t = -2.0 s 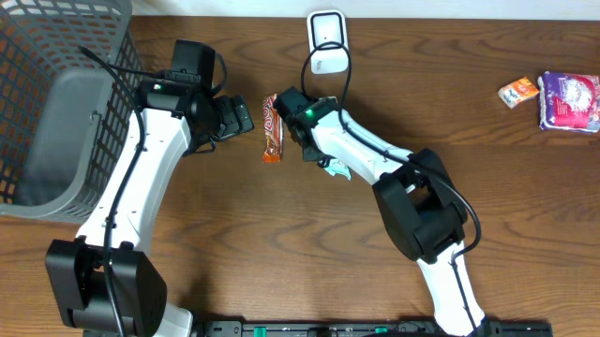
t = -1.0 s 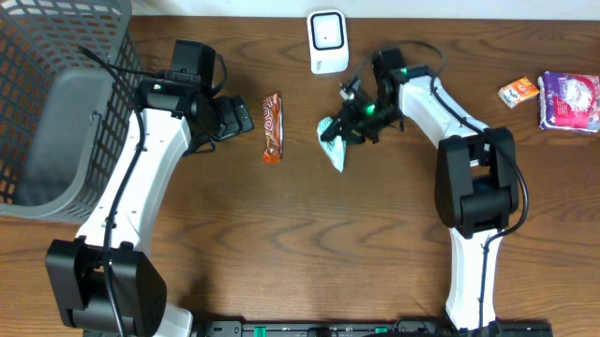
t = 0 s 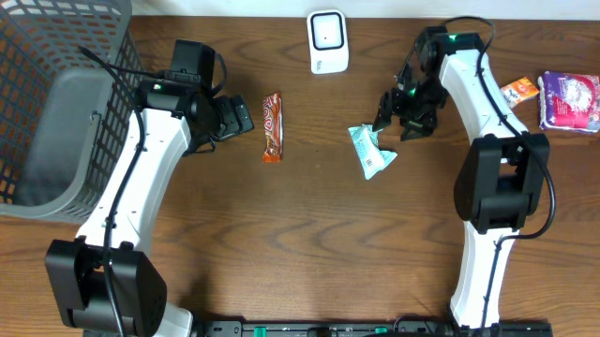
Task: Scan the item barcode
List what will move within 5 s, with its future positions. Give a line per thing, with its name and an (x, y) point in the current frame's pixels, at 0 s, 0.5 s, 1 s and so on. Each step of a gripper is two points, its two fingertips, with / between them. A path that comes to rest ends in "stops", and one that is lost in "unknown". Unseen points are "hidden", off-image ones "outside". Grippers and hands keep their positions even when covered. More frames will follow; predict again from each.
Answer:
teal packet: (370, 152) (370, 152) (356, 157) (353, 160) (353, 162) (353, 164) (352, 164) (351, 165) (349, 154) (365, 141) hidden
right gripper: (375, 128)/(403, 139) (380, 134)/(409, 142) (363, 146)/(387, 153) (356, 143)/(374, 149) (354, 136)/(367, 142) (352, 137)/(361, 143) (351, 151)/(359, 155) (350, 164)/(357, 168) (349, 154)/(356, 158) (359, 138)/(370, 138) (353, 133)/(365, 132)

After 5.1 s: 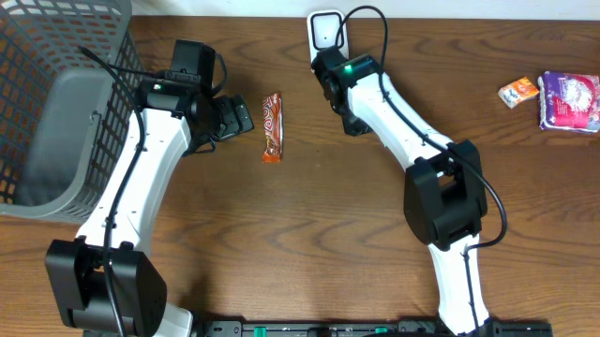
teal packet: hidden hidden hidden (367, 139) (367, 139) (366, 139) (364, 139) (353, 137) (345, 114) (333, 44) (327, 17)
right gripper: (351, 132)/(363, 131) (350, 125)/(378, 123) (349, 118)/(393, 116) (352, 113)/(404, 112) (374, 118)/(400, 124) (368, 134)/(388, 142) (358, 134)/(369, 140) (353, 135)/(361, 139) (345, 111)/(353, 116) (336, 43)/(343, 50) (332, 14)/(337, 25)

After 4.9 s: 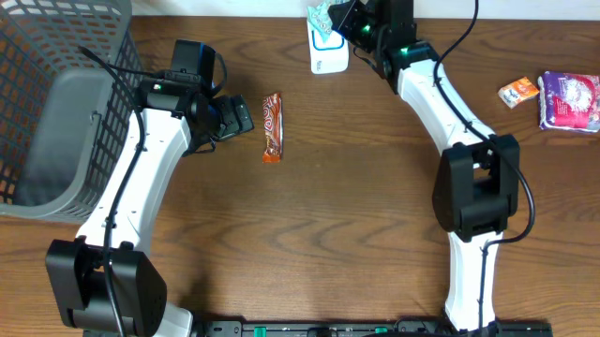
teal packet: (322, 16) (344, 22) (443, 64) (475, 87) (507, 111) (526, 125) stops
right gripper: (329, 11)/(334, 22) (342, 27)/(349, 35) (446, 56)/(454, 66) (470, 72)/(485, 82) (495, 87)/(516, 99) (475, 91)/(504, 104) (391, 92)/(427, 103) (326, 105)/(367, 111) (291, 109)/(328, 113) (282, 104)/(309, 109) (261, 113)/(290, 122)

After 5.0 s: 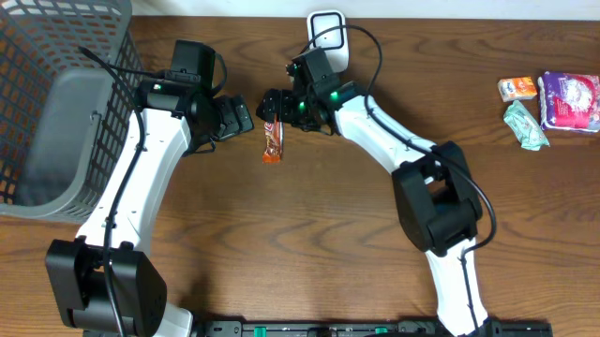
red-orange candy bar: (272, 128) (270, 129) (298, 139) (330, 142) (357, 145) (364, 148) (364, 148) (364, 148) (364, 148) (364, 148) (361, 142)
right gripper: (261, 113)/(290, 122) (265, 129)/(276, 135) (295, 134)/(306, 139) (324, 138)/(336, 140) (346, 141)/(363, 140) (337, 140)/(379, 138) (339, 132)/(401, 132) (341, 128)/(404, 129) (341, 126)/(398, 127) (347, 133)/(385, 134) (351, 138)/(370, 139)

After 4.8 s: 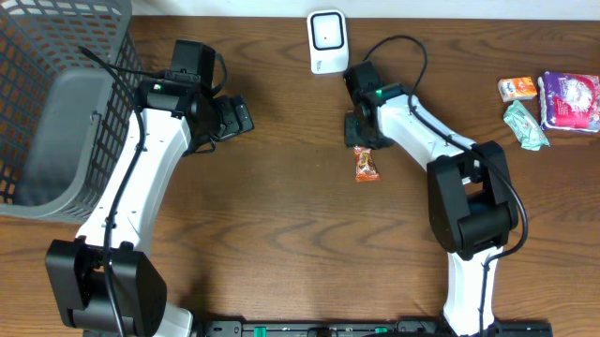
red-orange candy bar: (364, 148) (356, 132) (337, 43) (333, 26) (329, 31) (329, 31) (335, 31) (343, 32) (412, 31) (488, 71) (495, 95)
right gripper: (352, 142)/(375, 143) (350, 131)/(363, 132) (329, 51)/(340, 51) (325, 37)/(337, 37) (321, 43)/(334, 43) (321, 43)/(334, 43) (325, 44)/(339, 44) (335, 45)/(349, 45) (402, 37)/(417, 40) (478, 73)/(493, 75) (473, 74)/(517, 77)

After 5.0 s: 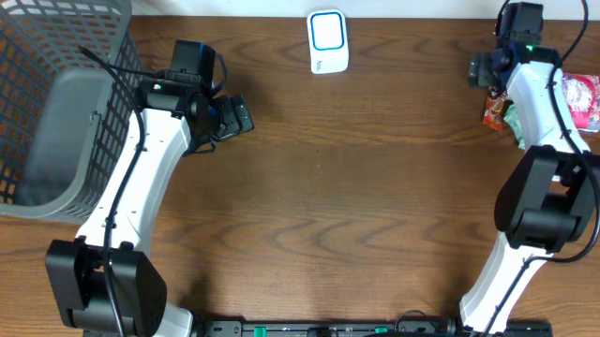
right gripper: (473, 74)/(517, 77) (467, 60)/(502, 64) (463, 113)/(479, 135) (453, 164)/(457, 203) (441, 193)/(447, 238) (438, 210)/(445, 253) (439, 219)/(446, 263) (441, 223)/(448, 269) (441, 224)/(447, 273) (425, 217)/(442, 253) (408, 214)/(462, 196)

